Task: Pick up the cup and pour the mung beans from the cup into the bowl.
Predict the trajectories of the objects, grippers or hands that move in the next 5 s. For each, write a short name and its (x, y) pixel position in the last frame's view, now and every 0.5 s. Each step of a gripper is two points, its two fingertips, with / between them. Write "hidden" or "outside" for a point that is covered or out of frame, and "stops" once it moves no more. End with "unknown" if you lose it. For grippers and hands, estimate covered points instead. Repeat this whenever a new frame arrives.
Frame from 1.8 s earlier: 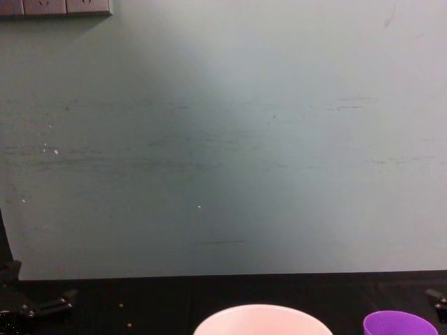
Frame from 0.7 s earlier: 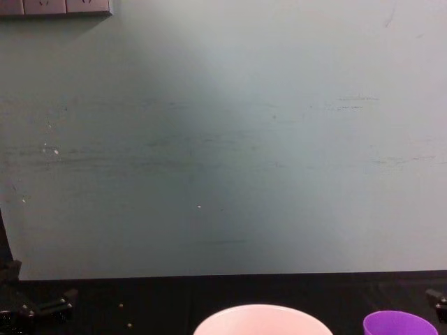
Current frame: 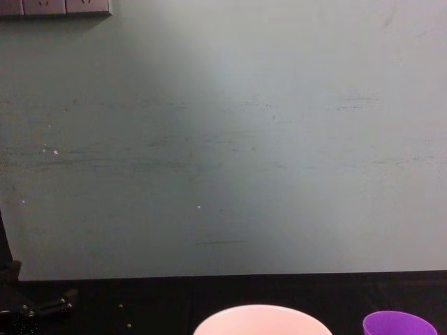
purple plastic cup: (400, 327) (400, 327) (400, 327) (399, 327) (398, 327) (398, 326) (399, 325) (405, 301) (415, 245) (424, 207) (425, 202)
right gripper: outside outside outside outside (374, 334)/(411, 322) (371, 334)/(409, 324) (368, 334)/(408, 326) (373, 304)/(415, 294) (384, 231)/(427, 223) (394, 192)/(435, 187) (395, 186)/(436, 182)

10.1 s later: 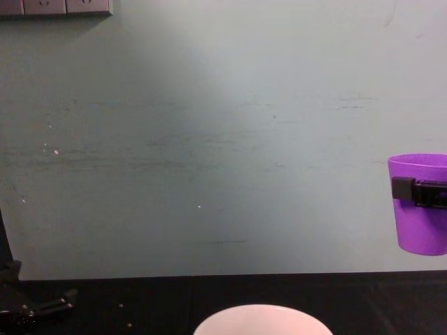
purple plastic cup: (424, 203) (424, 203) (424, 203) (424, 203) (424, 203) (424, 203) (424, 203) (424, 203) (424, 203) (424, 203) (423, 213)
right gripper: (394, 188)/(435, 184) (394, 188)/(435, 184) (394, 188)/(435, 184) (394, 188)/(435, 184) (394, 188)/(435, 184) (394, 188)/(435, 184) (394, 188)/(435, 184) (394, 188)/(435, 184) (394, 188)/(435, 184) (394, 188)/(435, 184) (393, 198)/(434, 193)

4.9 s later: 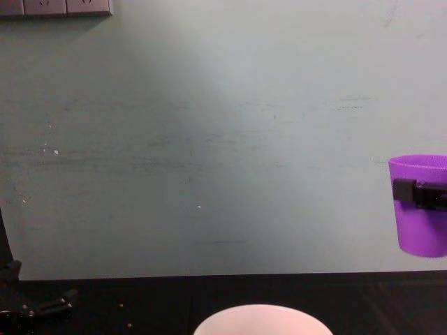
purple plastic cup: (425, 204) (417, 249) (378, 276) (358, 259) (340, 251) (331, 275) (331, 274) (332, 273) (332, 271) (332, 264) (332, 258)
mung beans: hidden hidden hidden (362, 267) hidden (327, 290) (323, 294) (319, 299) (316, 302) hidden hidden
right gripper: (395, 189)/(436, 185) (385, 236)/(429, 226) (342, 279)/(386, 245) (332, 286)/(342, 225) (322, 281)/(317, 217) (325, 306)/(302, 243) (327, 307)/(300, 246) (329, 307)/(298, 248) (331, 306)/(297, 249) (332, 300)/(297, 242) (333, 294)/(297, 236)

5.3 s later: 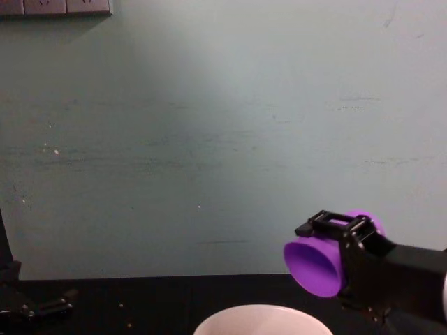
purple plastic cup: (332, 254) (371, 269) (407, 289) (420, 314) (411, 323) (404, 326) (404, 328) stops
right gripper: (333, 290)/(298, 232) (352, 288)/(362, 241) (375, 295)/(419, 262) (391, 320)/(434, 303) (379, 334)/(422, 325) (370, 334)/(416, 330) (366, 334)/(413, 325) (378, 319)/(419, 296) outside outside outside

